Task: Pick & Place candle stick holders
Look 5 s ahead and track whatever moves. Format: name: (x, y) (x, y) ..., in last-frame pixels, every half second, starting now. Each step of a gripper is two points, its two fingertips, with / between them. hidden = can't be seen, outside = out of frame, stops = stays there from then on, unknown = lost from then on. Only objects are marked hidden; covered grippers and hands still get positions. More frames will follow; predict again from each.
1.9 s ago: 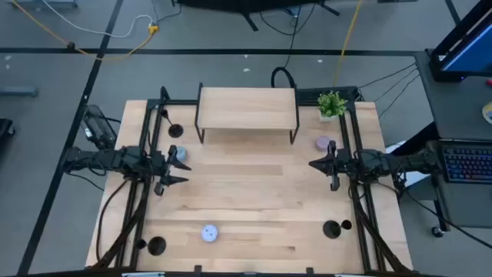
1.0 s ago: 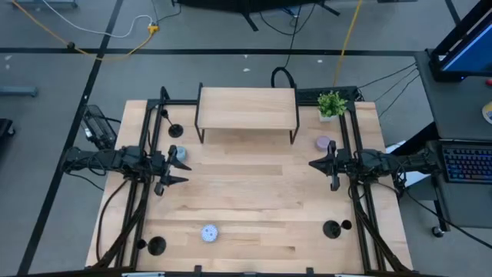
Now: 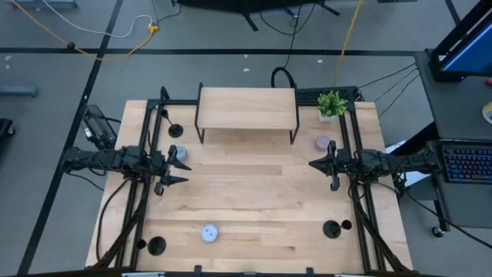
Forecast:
robot's left gripper: (192, 171)/(189, 180) (192, 171)/(189, 180) (192, 171)/(189, 180) (176, 150)/(173, 160) (182, 133)/(183, 141) (186, 141)/(191, 148) (188, 149)/(193, 156) (177, 145)/(184, 151) (176, 143)/(183, 149) (169, 144)/(182, 152) (169, 143)/(183, 154)

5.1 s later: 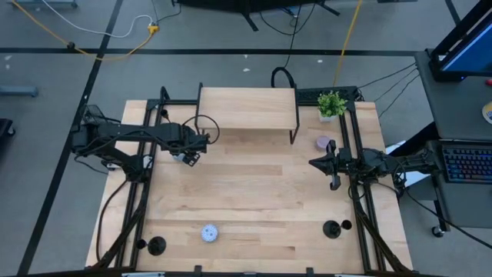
robot's left gripper: (169, 143)/(183, 155) (169, 142)/(183, 154) (169, 142)/(184, 153) (167, 145)/(183, 155) (168, 149)/(183, 158) (168, 144)/(183, 154) (164, 148)/(179, 157) (167, 149)/(182, 158) (168, 149)/(181, 158) (169, 150)/(181, 158) (172, 158)/(184, 166)

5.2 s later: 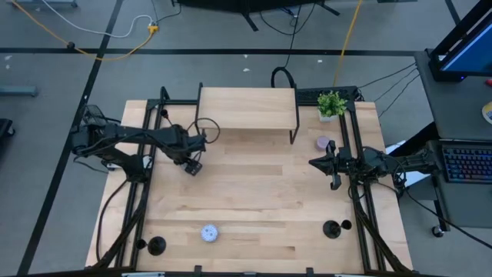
light blue candle holder: hidden (207, 164) (226, 175) (254, 194) (272, 200) (281, 200) stops
robot's left gripper: (178, 162)/(188, 170) (197, 166)/(204, 176) (215, 162)/(221, 170) (225, 165)/(230, 170) (237, 176)/(242, 182) (253, 184)/(256, 190) (263, 182)/(266, 188) (266, 180)/(269, 187) (231, 173)/(233, 179) (201, 172)/(202, 178) (195, 171)/(195, 178)
robot's right gripper: (310, 162)/(310, 162) (310, 162)/(310, 162) (310, 162)/(310, 162) (310, 161)/(310, 161) (313, 158)/(313, 158) (312, 159)/(312, 159) (312, 158)/(312, 158) (315, 157)/(315, 157) (304, 164)/(304, 164) (288, 182)/(288, 182) (287, 198)/(287, 198)

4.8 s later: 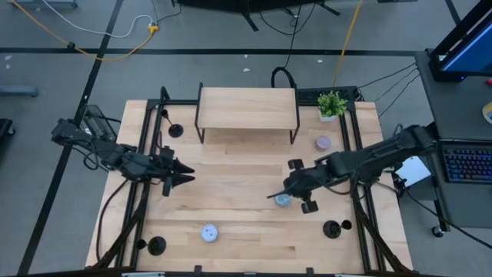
light blue candle holder: (282, 198) (282, 198) (282, 198) (282, 198) (282, 198) (282, 198) (282, 198) (283, 197) (280, 194) (275, 164) (273, 117)
robot's right gripper: (289, 192)/(289, 192) (286, 201)/(285, 197) (284, 206)/(284, 191) (280, 203)/(282, 186) (278, 206)/(280, 189) (280, 206)/(282, 190) (279, 204)/(281, 188) (282, 203)/(283, 189) (279, 202)/(280, 188) (271, 176)/(272, 161) (269, 121)/(274, 107)

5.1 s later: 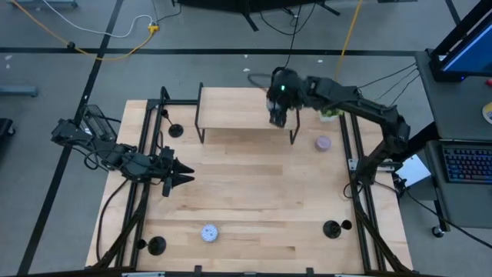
light blue candle holder: (274, 103) (280, 92) (282, 93) stops
robot's right gripper: (270, 110)/(276, 96) (274, 96)/(282, 85) (278, 101)/(286, 91) (276, 99)/(285, 88) (277, 96)/(287, 85) (286, 101)/(296, 90) (313, 136)/(325, 128) (323, 154)/(335, 147) (321, 166)/(333, 159) (321, 157)/(334, 152) (319, 147)/(332, 144)

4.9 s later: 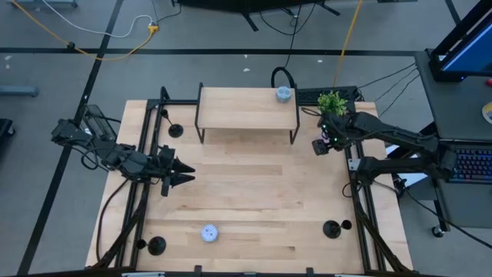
robot's right gripper: (320, 149)/(333, 146) (318, 140)/(332, 137) (316, 140)/(333, 137) (318, 145)/(335, 142) (314, 135)/(331, 137) (313, 139)/(330, 141) stops

